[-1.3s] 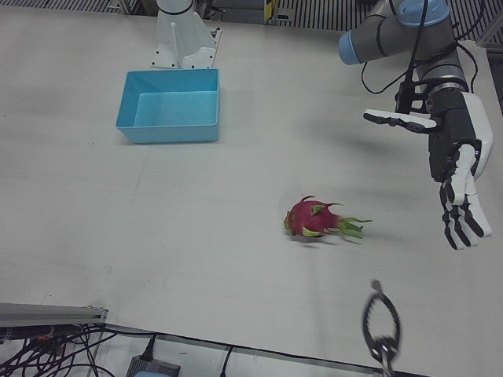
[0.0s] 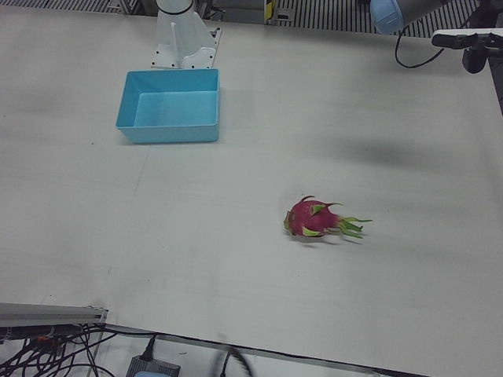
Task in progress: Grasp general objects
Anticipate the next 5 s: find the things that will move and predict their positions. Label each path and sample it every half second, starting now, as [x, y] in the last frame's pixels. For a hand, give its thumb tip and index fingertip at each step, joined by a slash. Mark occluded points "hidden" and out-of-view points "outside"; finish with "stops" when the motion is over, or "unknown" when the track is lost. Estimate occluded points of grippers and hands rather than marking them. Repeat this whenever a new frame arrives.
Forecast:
five-fingered robot hand: [434, 39]/[501, 106] [407, 60]/[455, 125] [380, 81]/[407, 144] [353, 102]/[359, 163] [328, 131]/[316, 191] [304, 160]/[273, 219] [293, 167]/[269, 226] [288, 165]/[282, 224] [282, 163]/[289, 222] [276, 163]/[286, 220] [270, 163]/[284, 219]

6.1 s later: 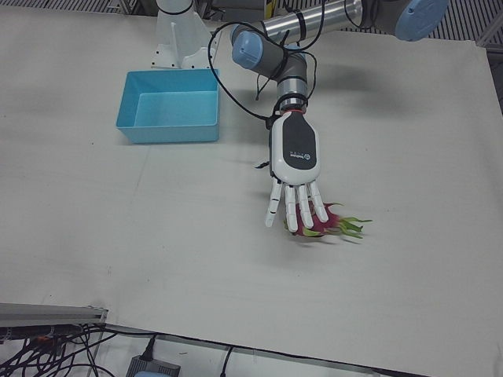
five-fingered robot hand: [256, 167]/[268, 225] [226, 149]/[225, 208] [195, 132]/[183, 191] [177, 127]/[146, 175] [173, 127]/[123, 165] [218, 144]/[153, 181] [247, 160]/[201, 207] [275, 175]/[250, 233] [284, 179]/[254, 235] [290, 182]/[255, 235] [296, 183]/[267, 235]

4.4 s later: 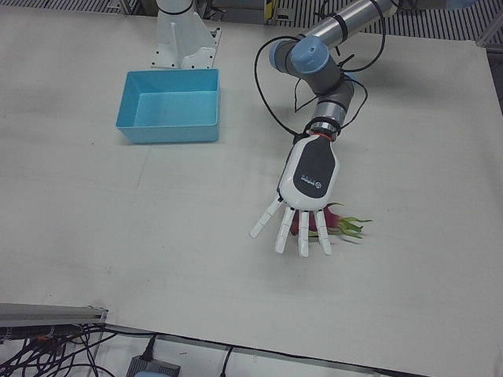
five-fingered robot hand: [289, 181]/[253, 235] [295, 182]/[265, 235] [301, 184]/[277, 235] [306, 185]/[289, 235] [311, 188]/[289, 248] [312, 191]/[291, 252] [312, 192]/[295, 244] [312, 193]/[298, 239] [313, 195]/[299, 238] stops

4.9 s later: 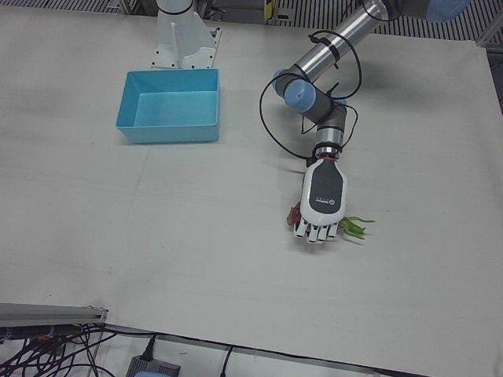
pink dragon fruit: [320, 217] [314, 209] [285, 190] [248, 166] [211, 143] [171, 97] [136, 57] [127, 49] [117, 41] [129, 65] [142, 92]
five-fingered robot hand: [312, 196]/[299, 235] [302, 190]/[291, 229] [277, 163]/[259, 206] [246, 130]/[218, 177] [215, 97]/[176, 148] [186, 57]/[133, 96] [161, 22]/[96, 50] [151, 16]/[88, 43] [142, 10]/[80, 35] [139, 9]/[79, 35] [138, 8]/[78, 37]

